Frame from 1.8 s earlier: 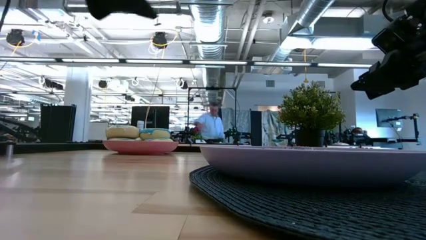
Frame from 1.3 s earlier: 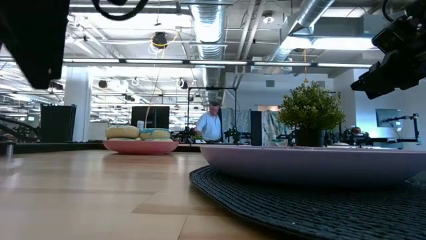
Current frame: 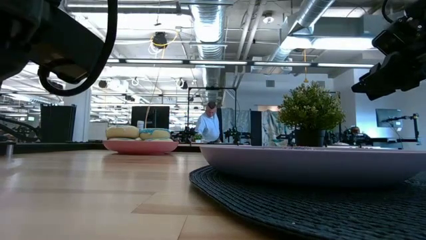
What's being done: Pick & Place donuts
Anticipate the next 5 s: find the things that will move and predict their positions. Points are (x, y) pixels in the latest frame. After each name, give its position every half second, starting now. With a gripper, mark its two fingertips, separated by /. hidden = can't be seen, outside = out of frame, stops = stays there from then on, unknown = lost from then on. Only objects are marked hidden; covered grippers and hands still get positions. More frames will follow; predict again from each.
white-frosted donut: hidden hidden (4, 151) (133, 114) (230, 102) (246, 119) (247, 119) hidden hidden hidden hidden
robot's left gripper: outside outside outside (129, 117)/(153, 99) (221, 140)/(246, 125) (240, 136)/(263, 119) (238, 138)/(263, 118) (246, 124)/(279, 94) outside outside (164, 33)/(164, 33)

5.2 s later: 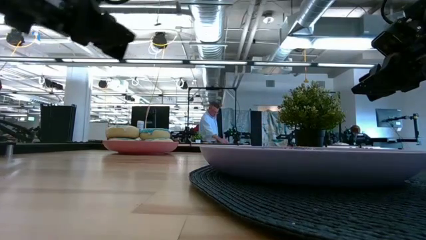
robot's left gripper: (136, 35)/(136, 35) (99, 37)/(99, 37) (87, 28)/(87, 28) (102, 48)/(102, 48) (106, 56)/(106, 56) stops
robot's right gripper: (353, 92)/(353, 92) (353, 92)/(353, 92) (353, 92)/(353, 92) (353, 92)/(353, 92) (353, 92)/(353, 92) (353, 92)/(353, 92) (353, 92)/(353, 92) (348, 85)/(348, 85) (342, 56)/(342, 56) stops

